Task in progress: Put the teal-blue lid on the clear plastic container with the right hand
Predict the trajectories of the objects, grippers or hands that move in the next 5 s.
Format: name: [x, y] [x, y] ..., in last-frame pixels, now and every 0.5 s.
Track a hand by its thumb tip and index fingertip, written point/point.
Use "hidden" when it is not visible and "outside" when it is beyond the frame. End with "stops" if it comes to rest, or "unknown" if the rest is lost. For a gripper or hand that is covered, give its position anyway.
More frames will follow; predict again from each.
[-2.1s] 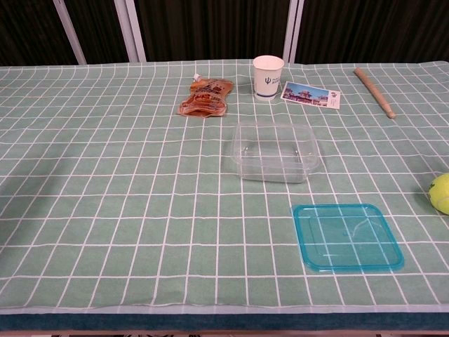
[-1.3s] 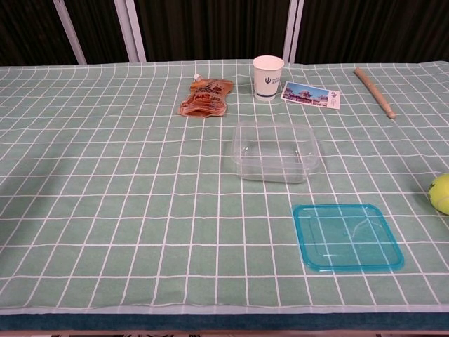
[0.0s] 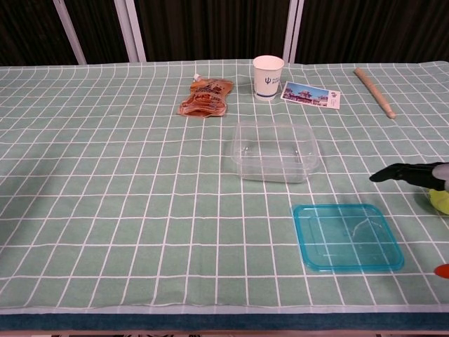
right robot hand: [434, 271]/[370, 178] [365, 267]/[321, 180] [359, 269]/[331, 190] [355, 268]/[334, 199] [357, 271]/[336, 203] [357, 274]/[332, 200] [352, 272]/[328, 199] stops

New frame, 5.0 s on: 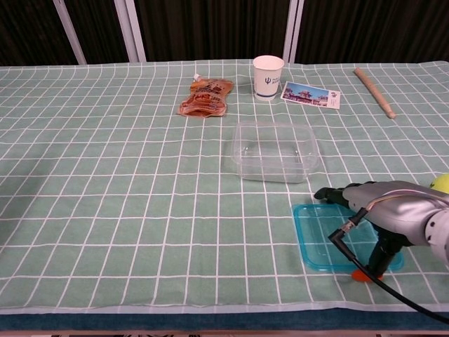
teal-blue lid: [347, 236] [346, 235] [345, 235] [342, 232] [343, 226] [349, 218] [408, 157] [394, 121] [327, 115] [287, 115] [270, 120]
right robot hand: [351, 275]/[328, 202] [349, 275]/[326, 201] [348, 274]/[326, 201] [345, 272]/[323, 199] [347, 266]/[324, 193] [354, 258]/[328, 185] [419, 196]/[389, 123] [398, 156]/[373, 93] [325, 143]/[314, 93] [284, 142]/[282, 94] [266, 147]/[267, 98]

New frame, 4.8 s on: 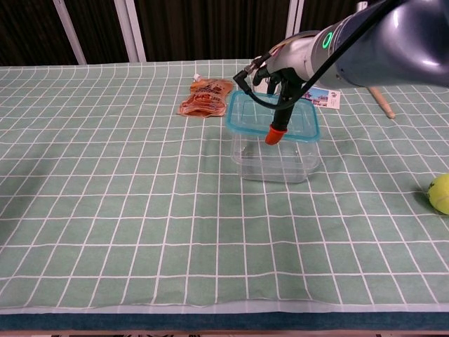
teal-blue lid: [272, 117] [267, 126] [265, 132] [269, 135] [269, 135] [272, 137] [273, 140] [273, 141] stops
right robot hand: [268, 143]/[270, 95] [262, 154]/[262, 103] [262, 160]/[258, 109] [264, 162]/[265, 113] [264, 163]/[265, 113] [267, 164]/[268, 115] [269, 166]/[269, 117] [269, 167]/[269, 119] stops

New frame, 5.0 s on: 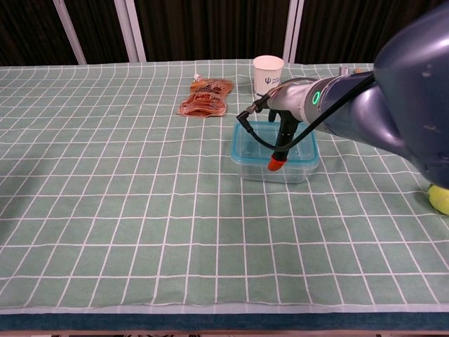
right robot hand: [270, 169]/[271, 121] [274, 170]/[272, 116] [281, 158]/[277, 100] [297, 110]/[287, 106] [318, 79]/[313, 93] [315, 96]/[307, 88] [303, 93]/[303, 92] [298, 101]/[300, 100] [295, 114]/[297, 113] [294, 124]/[296, 123] [297, 129]/[299, 127]

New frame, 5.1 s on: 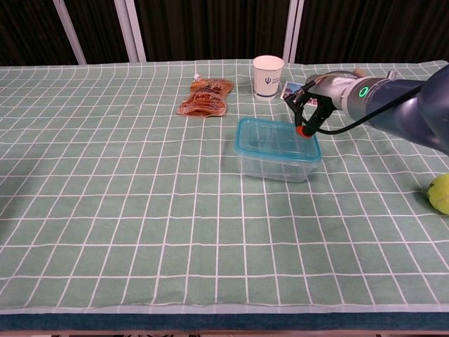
teal-blue lid: [278, 140] [280, 140] [277, 142] [271, 147] [267, 150] stops
clear plastic container: [277, 151] [279, 150] [277, 152] [270, 156] [267, 159] stops
right robot hand: [297, 129]/[299, 128] [299, 131]/[302, 130] [296, 133]/[298, 132] [294, 125]/[295, 123] [313, 107]/[314, 105] [310, 131]/[311, 129] [294, 151]/[295, 149] [292, 160]/[293, 159] [290, 165]/[292, 164] [288, 166]/[290, 164] [285, 168]/[286, 166]

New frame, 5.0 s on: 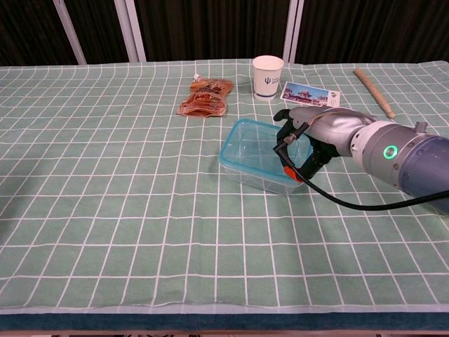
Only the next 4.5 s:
teal-blue lid: [266, 151] [265, 150] [264, 149] [267, 147] [269, 146] [270, 146] [272, 144] [274, 141] stops
clear plastic container: [266, 158] [265, 157] [265, 156] [267, 154] [269, 153] [270, 153] [271, 151] stops
right robot hand: [285, 168]/[286, 166] [281, 170]/[283, 168] [278, 169]/[280, 167] [276, 166]/[278, 164] [274, 165]/[277, 162] [274, 164]/[276, 162] [276, 155]/[275, 148] [299, 126]/[294, 87] [328, 101]/[326, 25] outside

